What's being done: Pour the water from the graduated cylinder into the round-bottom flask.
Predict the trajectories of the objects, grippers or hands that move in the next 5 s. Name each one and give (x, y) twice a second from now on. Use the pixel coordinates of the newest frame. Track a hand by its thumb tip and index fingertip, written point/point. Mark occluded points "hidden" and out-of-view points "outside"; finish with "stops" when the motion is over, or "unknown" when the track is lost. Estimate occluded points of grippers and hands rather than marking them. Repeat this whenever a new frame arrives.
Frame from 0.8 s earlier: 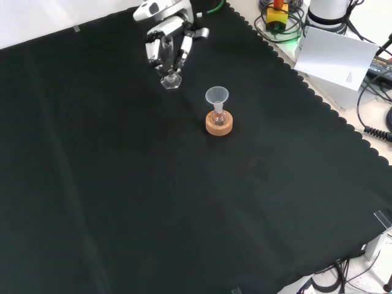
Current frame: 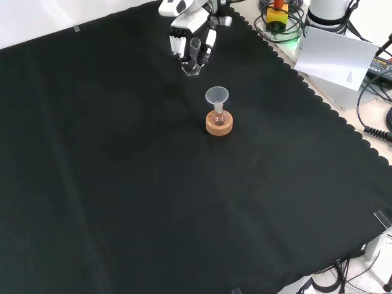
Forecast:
clear graduated cylinder: (194, 57) (201, 59) (206, 62) (208, 66) (210, 69) (209, 68) (206, 65) (206, 63) stops
white five-fingered robot hand: (202, 62)/(186, 61) (209, 65)/(194, 66) (215, 67)/(201, 71) (218, 70)/(204, 76) (222, 72)/(208, 81) (221, 71)/(207, 80) (218, 67)/(204, 76) (216, 66)/(203, 75) (216, 66)/(202, 76) stops

